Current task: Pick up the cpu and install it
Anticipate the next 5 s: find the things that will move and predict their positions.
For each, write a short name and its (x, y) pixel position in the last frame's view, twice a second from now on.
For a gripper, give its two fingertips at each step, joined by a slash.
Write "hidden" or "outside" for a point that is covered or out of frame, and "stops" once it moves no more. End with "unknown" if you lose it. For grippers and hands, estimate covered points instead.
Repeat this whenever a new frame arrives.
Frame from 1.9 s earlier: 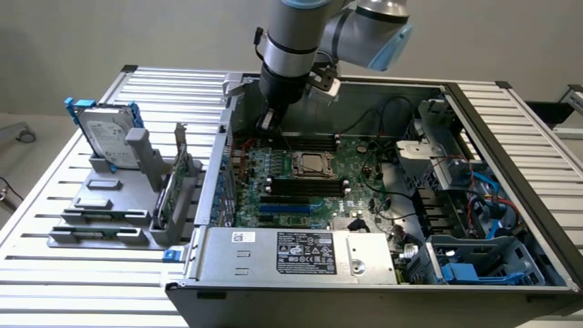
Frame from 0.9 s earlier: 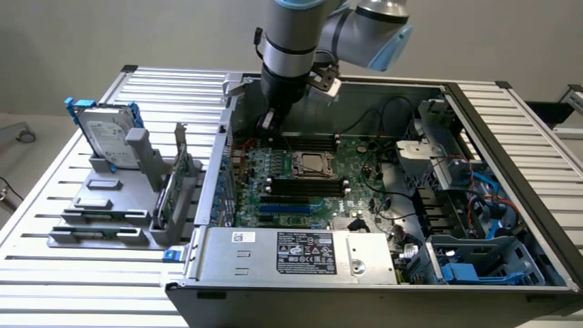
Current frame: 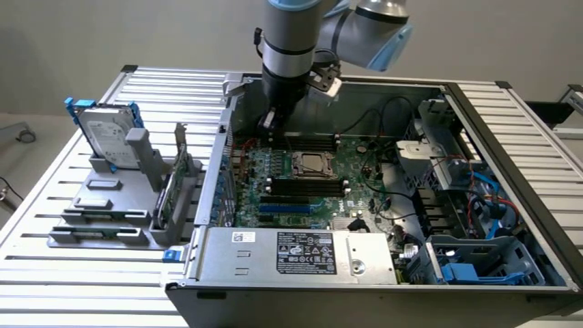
metal CPU socket lever: (289, 139) (297, 140) (304, 142) stops
gripper: (279, 133)/(280, 133) (282, 133)/(282, 133) (285, 132)/(285, 132) (287, 133)/(287, 133) (288, 135)/(288, 135) (288, 137)/(289, 137) (291, 139)/(291, 139) (293, 141)/(293, 141) (295, 143)/(295, 143) stops

